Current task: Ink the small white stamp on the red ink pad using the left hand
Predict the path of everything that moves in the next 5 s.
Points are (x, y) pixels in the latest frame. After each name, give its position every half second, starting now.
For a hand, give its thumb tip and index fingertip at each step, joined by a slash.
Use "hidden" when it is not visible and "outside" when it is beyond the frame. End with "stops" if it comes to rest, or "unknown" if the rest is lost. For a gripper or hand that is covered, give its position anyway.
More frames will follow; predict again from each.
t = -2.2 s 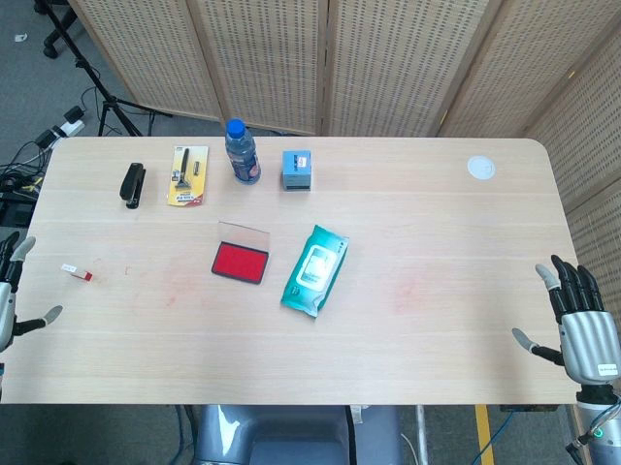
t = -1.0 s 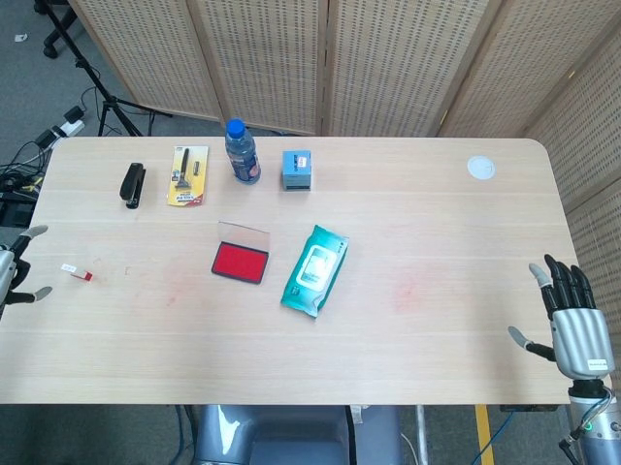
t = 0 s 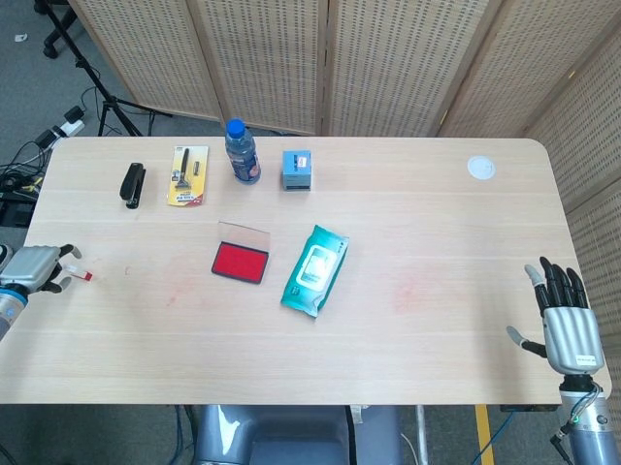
small white stamp with red tip: (77, 272) (77, 272) (77, 272) (79, 270) (93, 266) (153, 259) (204, 263) (224, 263) (232, 263) (235, 262) (238, 262)
left robot hand: (70, 278)/(80, 257) (73, 276)/(80, 260) (70, 275)/(75, 262) (72, 272)/(76, 261) (85, 268)/(89, 259) (143, 261)/(149, 253) (196, 262)/(202, 255) (216, 261)/(221, 254) (224, 261)/(230, 254) (229, 262)/(234, 254) (233, 262)/(239, 254)
right robot hand: (507, 327)/(526, 265) (509, 326)/(528, 265) (508, 326)/(527, 265) (509, 327)/(528, 265) (510, 327)/(529, 265) (511, 326)/(533, 264) (515, 324)/(540, 260) (517, 322)/(541, 259) (518, 321)/(543, 258) stops

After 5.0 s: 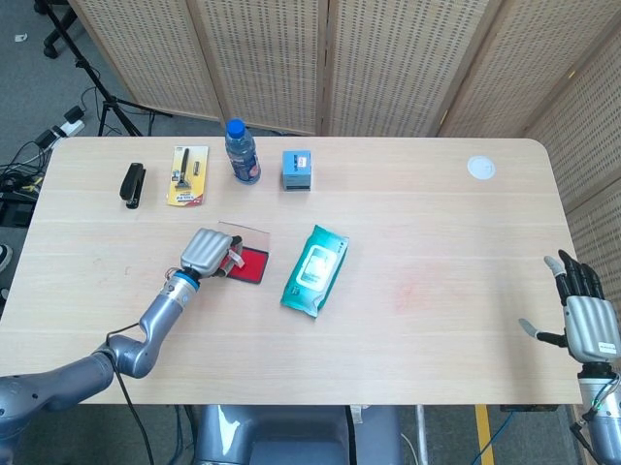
small white stamp with red tip: (238, 262) (237, 261) (234, 263) (227, 252) (182, 245) (146, 254) (135, 260) (137, 262) (137, 260) stops
left robot hand: (233, 262)/(239, 254) (233, 261)/(238, 253) (230, 263)/(235, 255) (222, 252)/(227, 244) (177, 246)/(182, 238) (143, 255)/(146, 245) (133, 261)/(136, 251) (134, 264)/(137, 254) (134, 266)/(137, 252) (134, 260)/(137, 246) (121, 254)/(120, 223)
right robot hand: (520, 320)/(545, 257) (520, 320)/(545, 258) (520, 321)/(544, 258) (518, 322)/(542, 259) (514, 323)/(537, 260) (509, 325)/(530, 263) stops

